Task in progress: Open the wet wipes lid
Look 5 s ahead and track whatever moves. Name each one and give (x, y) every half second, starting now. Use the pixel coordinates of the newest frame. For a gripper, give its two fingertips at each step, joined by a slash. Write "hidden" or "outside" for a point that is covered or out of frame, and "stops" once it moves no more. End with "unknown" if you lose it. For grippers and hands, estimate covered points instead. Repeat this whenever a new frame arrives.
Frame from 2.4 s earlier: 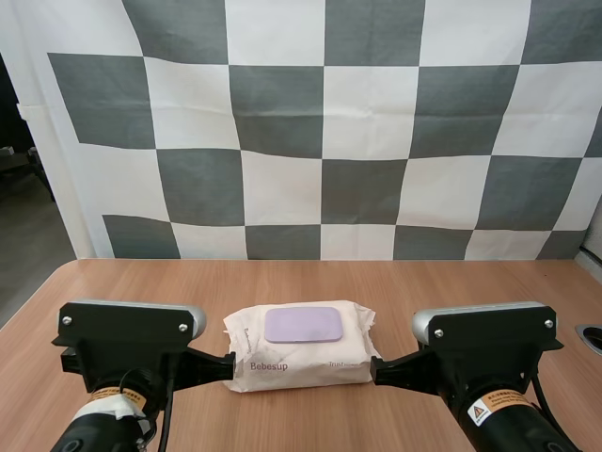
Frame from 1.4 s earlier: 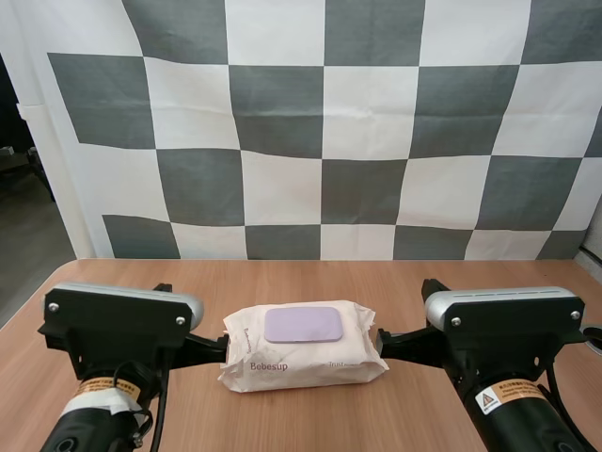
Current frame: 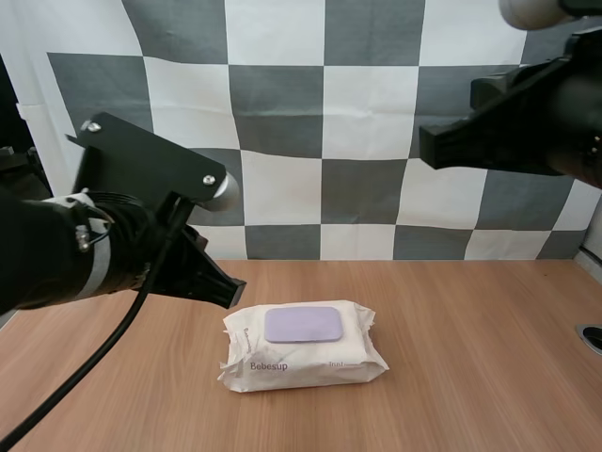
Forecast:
wet wipes pack with purple lid: (303, 346) (303, 346) (303, 346) (303, 346) (303, 346) (303, 346) (305, 344) (309, 341) (313, 338) stops
robot's left gripper: (186, 234)/(186, 234) (219, 335)/(219, 335) (235, 339)/(247, 369) (237, 335)/(254, 390) (247, 345)/(265, 393) (253, 346)/(273, 387) (257, 353)/(264, 368) (264, 349)/(268, 358) (268, 335)/(271, 341) (273, 323)/(275, 328) (273, 324)/(275, 328)
robot's right gripper: (492, 83)/(492, 83) (430, 111)/(430, 111) (420, 113)/(420, 113) (420, 114)/(420, 114) (417, 118)/(417, 118) (415, 123)/(415, 123) (411, 139)/(411, 139) (381, 179)/(381, 179) (340, 291)/(340, 291) (318, 327)/(322, 311) (315, 325)/(324, 292)

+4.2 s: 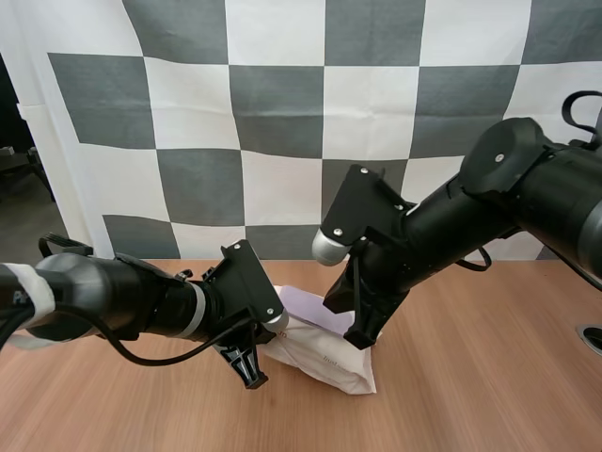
wet wipes pack with purple lid: (314, 337) (315, 336) (315, 336) (314, 334) (313, 332) (314, 331) (315, 328) (315, 320) (313, 319) (309, 325) (310, 327)
robot's right gripper: (331, 299)/(331, 299) (311, 330)/(320, 296) (313, 327)/(322, 295) (313, 321)/(319, 304) (320, 319)/(322, 310) (324, 310)/(326, 304) (326, 304)/(327, 299) (324, 286)/(325, 281) (321, 275)/(323, 270) (321, 262)/(322, 258) (323, 268)/(323, 268)

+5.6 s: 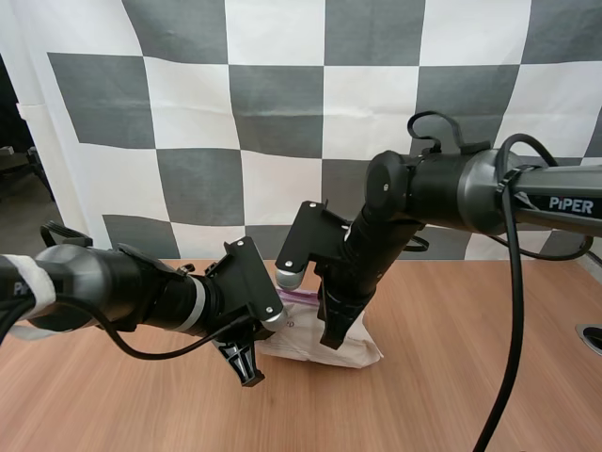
robot's left gripper: (270, 332)/(271, 333) (270, 332)/(271, 333) (270, 332)/(271, 333) (271, 332)/(272, 333) (273, 334)/(273, 335) (268, 331)/(268, 332) (271, 333)/(271, 333) (276, 331)/(279, 340) (267, 296)/(284, 340) (261, 192)/(291, 239) (224, 115)/(278, 166)
robot's right gripper: (325, 317)/(326, 317) (320, 302)/(320, 302) (311, 274)/(311, 274) (313, 272)/(313, 272) (304, 263)/(304, 263) (305, 267)/(305, 267) (346, 210)/(346, 210) (374, 201)/(374, 201) (386, 180)/(386, 180) (413, 139)/(413, 139) (425, 120)/(425, 120)

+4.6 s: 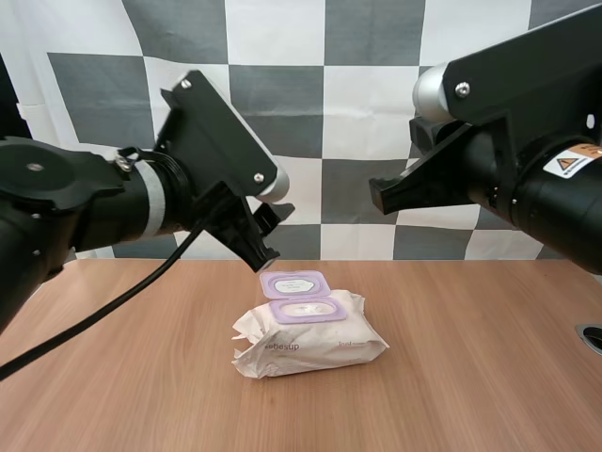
robot's left gripper: (256, 169)/(291, 217) (216, 105)/(276, 158) (167, 123)/(170, 125) (156, 177)/(157, 177) (169, 221)/(170, 221) (177, 274)/(177, 274) (186, 320)/(186, 320) (161, 323)/(161, 323) (165, 324)/(165, 324) (177, 324)/(177, 324) (177, 323)/(177, 323)
robot's right gripper: (416, 131)/(416, 131) (427, 119)/(427, 119) (505, 101)/(505, 101) (480, 168)/(480, 168) (434, 235)/(434, 235) (437, 266)/(437, 266) (410, 309)/(410, 309) (416, 327)/(416, 327) stops

